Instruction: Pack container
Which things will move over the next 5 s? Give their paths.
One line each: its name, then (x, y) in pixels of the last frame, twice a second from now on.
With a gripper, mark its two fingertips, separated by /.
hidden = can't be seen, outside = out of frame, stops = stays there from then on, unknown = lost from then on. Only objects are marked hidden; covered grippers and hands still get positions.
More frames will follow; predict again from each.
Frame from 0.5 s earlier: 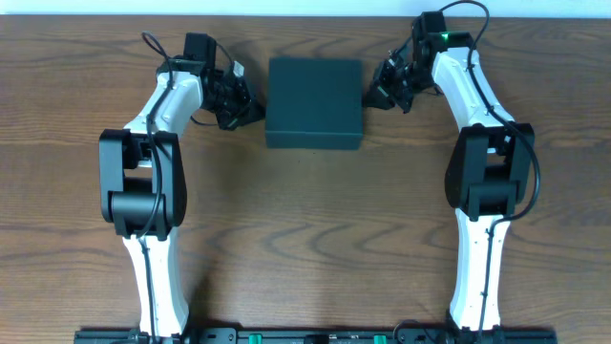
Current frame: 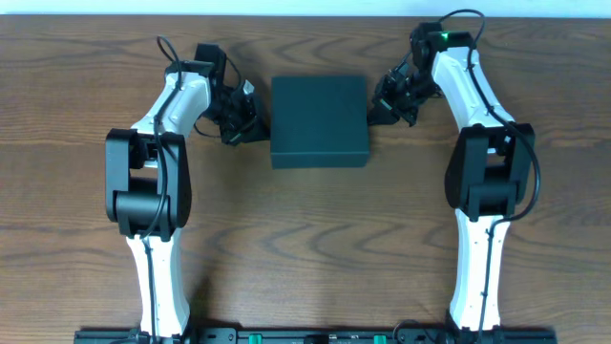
dark green box: (320, 122) (316, 131) (313, 140) stops
left gripper: (270, 135)/(269, 139) (267, 143)/(265, 147) (263, 152)/(261, 156) (261, 155)/(260, 158) (260, 152)/(243, 164) (260, 150)/(226, 170) (259, 153)/(222, 170) (241, 137)/(196, 147) (205, 118)/(132, 122) (174, 166)/(54, 170) (154, 281)/(21, 285)
right gripper: (368, 120)/(369, 124) (364, 130)/(366, 134) (361, 140)/(363, 143) (359, 145)/(362, 148) (359, 144)/(374, 153) (360, 142)/(390, 161) (361, 146)/(396, 166) (373, 138)/(412, 154) (413, 115)/(472, 127) (466, 126)/(559, 129) (477, 236)/(564, 218)

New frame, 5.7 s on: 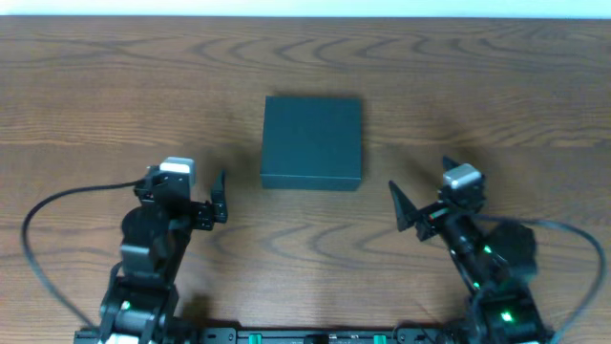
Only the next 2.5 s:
left gripper: (223, 171)/(153, 169) (233, 197)/(172, 193) (228, 218)/(170, 213) (223, 217)/(164, 214) (207, 192)/(156, 195) (189, 188)/(137, 196)
right gripper: (390, 182)/(445, 157) (381, 201)/(429, 183) (382, 214)/(431, 201) (386, 220)/(436, 209) (410, 200)/(462, 189) (414, 198)/(468, 188)

